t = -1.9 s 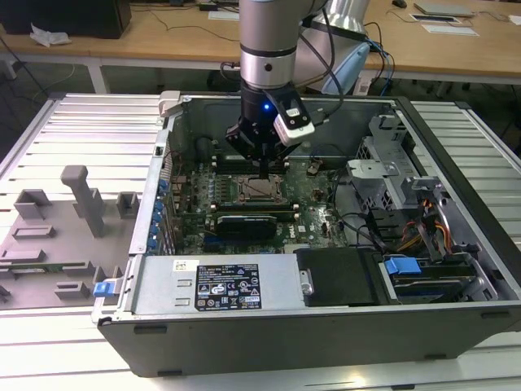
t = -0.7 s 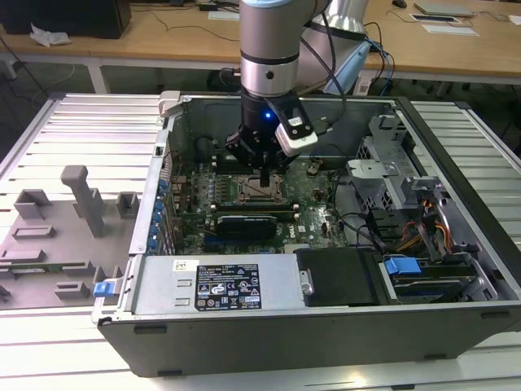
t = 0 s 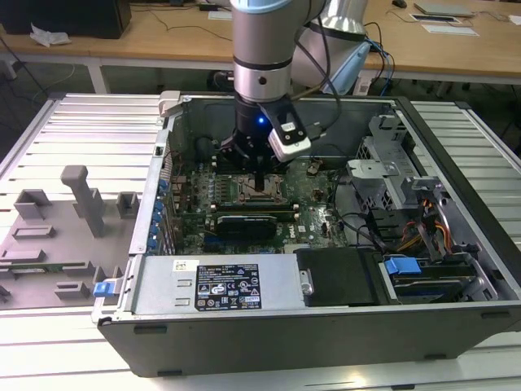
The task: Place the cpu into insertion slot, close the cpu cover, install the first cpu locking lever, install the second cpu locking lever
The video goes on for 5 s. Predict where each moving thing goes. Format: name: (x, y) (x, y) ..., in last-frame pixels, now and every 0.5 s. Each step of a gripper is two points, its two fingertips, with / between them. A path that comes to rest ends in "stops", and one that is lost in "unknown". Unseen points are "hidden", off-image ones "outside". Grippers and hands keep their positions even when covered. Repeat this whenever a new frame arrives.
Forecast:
gripper: (260, 188)/(260, 188) (259, 189)/(258, 189) (253, 192)/(252, 192) (252, 194)/(252, 194) (250, 195)/(250, 195) (247, 196)/(247, 196) (245, 197)/(244, 197) (243, 199)/(242, 199) stops

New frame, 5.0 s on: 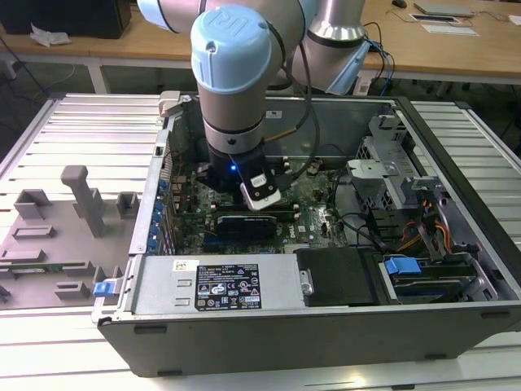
gripper: (239, 200)/(239, 200) (236, 199)/(236, 199) (236, 200)/(235, 200) (236, 199)/(235, 199) (236, 199)/(235, 199) (235, 200)/(235, 200) (235, 199)/(235, 199) (236, 190)/(236, 190) (256, 190)/(255, 190) (262, 193)/(261, 193) (261, 187)/(261, 187)

